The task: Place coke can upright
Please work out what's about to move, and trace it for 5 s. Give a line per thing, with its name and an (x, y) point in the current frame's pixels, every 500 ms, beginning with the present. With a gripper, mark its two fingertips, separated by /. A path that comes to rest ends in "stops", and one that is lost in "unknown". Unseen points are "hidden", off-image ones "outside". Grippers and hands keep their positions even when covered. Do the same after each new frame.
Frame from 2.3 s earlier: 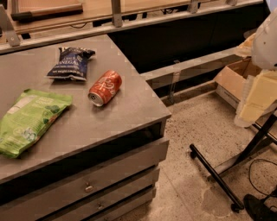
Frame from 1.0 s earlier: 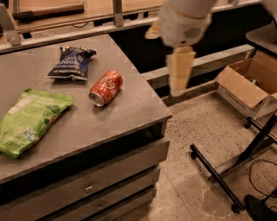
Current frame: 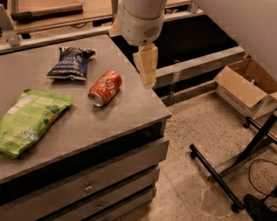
red coke can: (105, 88) (105, 88) (105, 88) (105, 88) (105, 88) (105, 88) (104, 88) (103, 88) (102, 88) (111, 70) (116, 60)
robot gripper: (149, 86)/(110, 35) (136, 86)/(91, 43) (128, 89)/(79, 55) (124, 93)/(72, 67) (123, 98)/(73, 75) (122, 103)/(73, 83) (118, 105)/(76, 87) (113, 104)/(81, 89) (107, 104)/(85, 90) (114, 88)/(92, 73) (118, 79)/(96, 64)

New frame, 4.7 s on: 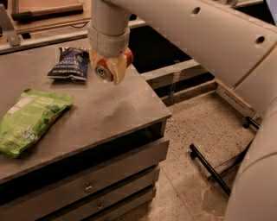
red coke can: (114, 64) (116, 63) (119, 68) (121, 70) (119, 68) (107, 47) (97, 36) (98, 42) (100, 48) (98, 61) (97, 66)
robot gripper: (117, 82)/(94, 67) (118, 81)/(97, 65) (117, 85)/(100, 66) (116, 87)/(103, 65) (113, 83)/(101, 63) (101, 64)/(88, 40) (90, 53)/(77, 26) (89, 54)/(80, 30) (89, 56)/(84, 34) (86, 63)/(85, 43) (85, 66)/(86, 47)

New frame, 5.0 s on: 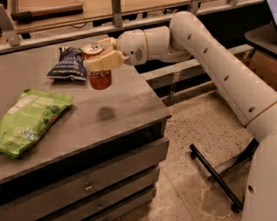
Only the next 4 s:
red coke can: (97, 66) (101, 71) (106, 77) (106, 75) stops
robot gripper: (85, 66)/(86, 47) (89, 71)/(89, 53) (94, 78)/(96, 61) (94, 75)/(96, 60) (94, 75)/(96, 60) (93, 77)/(97, 58) (92, 83)/(100, 54) (107, 86)/(118, 46) (124, 82)/(134, 40)

